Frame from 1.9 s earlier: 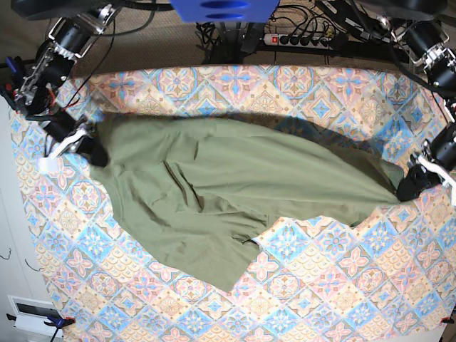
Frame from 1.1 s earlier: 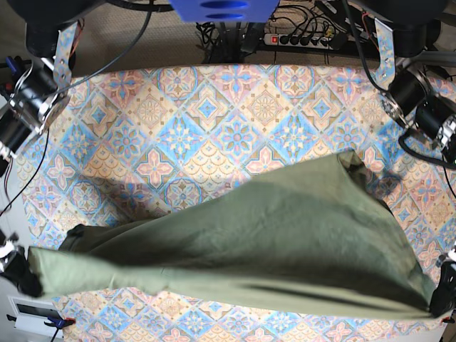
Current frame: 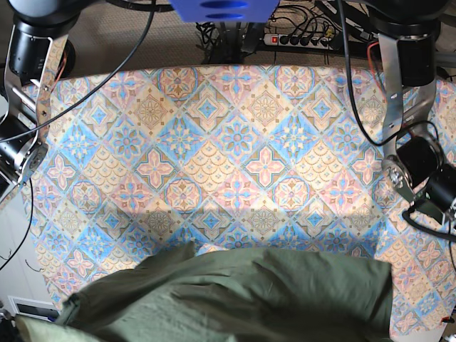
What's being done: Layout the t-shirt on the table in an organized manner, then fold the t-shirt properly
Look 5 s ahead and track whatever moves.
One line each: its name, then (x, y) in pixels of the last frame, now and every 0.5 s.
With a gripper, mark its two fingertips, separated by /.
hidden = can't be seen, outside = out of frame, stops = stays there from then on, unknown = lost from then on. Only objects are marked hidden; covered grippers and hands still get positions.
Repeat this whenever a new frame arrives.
green t-shirt: (246, 303) (228, 295) (207, 292) (215, 292) (223, 292) (201, 296) (202, 293) (236, 286) (236, 285) (220, 285) (212, 287)

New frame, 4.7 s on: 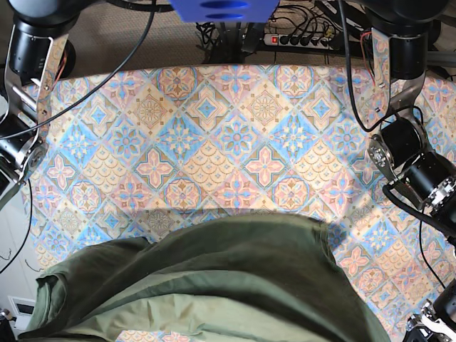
green t-shirt: (214, 285) (211, 288) (210, 305) (216, 273) (210, 211) (216, 178) (219, 162) (218, 165) (216, 163) (214, 166) (212, 171)
robot's left gripper: outside outside outside (413, 330)/(412, 330) (392, 195)/(392, 194) (388, 121)/(387, 121) (407, 102)/(406, 102) (406, 114)/(406, 113) (369, 134)/(368, 134) (356, 153)/(355, 154) (357, 170)/(356, 171)
robot's right gripper: outside outside outside (24, 284)/(23, 284) (63, 176)/(62, 176) (85, 103)/(84, 103) (84, 79)/(83, 80) (85, 89)/(84, 89) (88, 94)/(87, 94) (89, 120)/(88, 120) (91, 116)/(90, 116)

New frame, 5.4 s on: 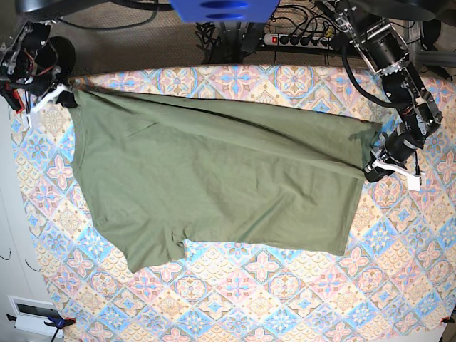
robot's left gripper: (367, 175)/(366, 176) (361, 175)/(360, 175) (362, 173)/(361, 174) (365, 171)/(359, 175) (365, 163)/(351, 171) (367, 165)/(354, 174) stops
robot's right gripper: (80, 98)/(79, 98) (79, 93)/(76, 92) (79, 110)/(72, 109) (75, 110)/(61, 111) (92, 115)/(76, 120) (108, 107)/(92, 114) (102, 102)/(100, 103) (98, 137)/(96, 137) (108, 118)/(88, 126) (115, 105)/(97, 112) (116, 101)/(110, 103)

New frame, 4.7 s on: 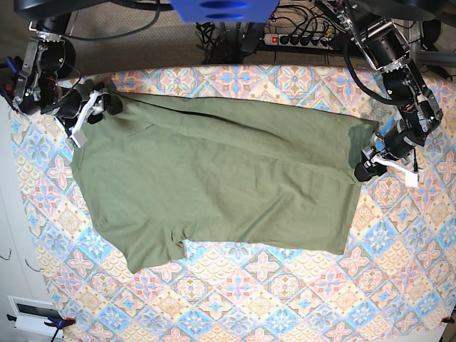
robot's left gripper: (369, 166)/(356, 174) (370, 167)/(356, 175) (370, 166)/(356, 174) (369, 166)/(356, 174) (370, 173)/(363, 177) (367, 232)/(360, 236) (372, 185)/(365, 187) (383, 117)/(367, 127) (363, 109)/(353, 123) (351, 131)/(350, 133) (351, 131)/(351, 131)
robot's right gripper: (119, 102)/(102, 109) (113, 106)/(112, 107) (109, 141)/(108, 141) (129, 146)/(118, 151) (112, 142)/(100, 147) (106, 195)/(94, 200) (88, 147)/(74, 153) (101, 118)/(85, 125) (108, 109)/(92, 115) (108, 100)/(93, 103) (108, 101)/(96, 98)

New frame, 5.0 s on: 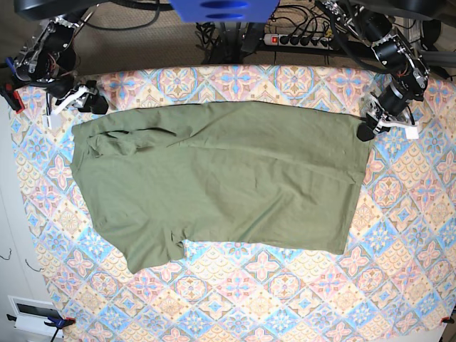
green t-shirt: (212, 177) (212, 177) (209, 176) (210, 164) (218, 147) (220, 142) stops
robot's left gripper: (351, 131)/(351, 131) (351, 131)/(351, 132) (358, 132)/(358, 133) (358, 128)/(358, 129) (375, 95)/(375, 95) (374, 86)/(374, 87) (383, 78)/(375, 87) (407, 135)/(396, 143) (389, 195)/(376, 203) (364, 203)/(348, 210) (359, 201)/(344, 209)
robot's right gripper: (108, 101)/(96, 98) (108, 121)/(98, 118) (101, 115)/(100, 115) (103, 93)/(102, 92) (102, 84)/(101, 84) (103, 82)/(99, 81) (82, 77)/(73, 75) (66, 108)/(55, 108) (82, 165)/(69, 168) (86, 171)/(73, 174) (87, 168)/(74, 171)

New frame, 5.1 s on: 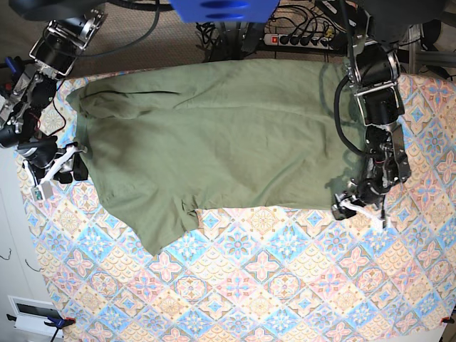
green t-shirt: (219, 141) (222, 140) (227, 140) (228, 140) (228, 140) (228, 140) (229, 157) (232, 148) (232, 133) (234, 128) (234, 125)
robot's left gripper: (351, 202)/(335, 209) (338, 204)/(336, 204) (359, 198)/(357, 198) (356, 196)/(355, 196) (356, 196)/(355, 196) (356, 196)/(355, 196) (355, 224)/(353, 225) (357, 206)/(356, 206) (364, 162)/(362, 162) (377, 149)/(375, 149) (377, 134)/(372, 135)
robot's right gripper: (87, 169)/(74, 171) (89, 177)/(75, 180) (125, 207)/(112, 212) (141, 213)/(129, 218) (143, 212)/(129, 218) (139, 207)/(135, 208) (122, 213)/(121, 213) (105, 193)/(104, 193) (101, 165)/(100, 165) (96, 155)/(95, 155) (98, 136)/(90, 140)

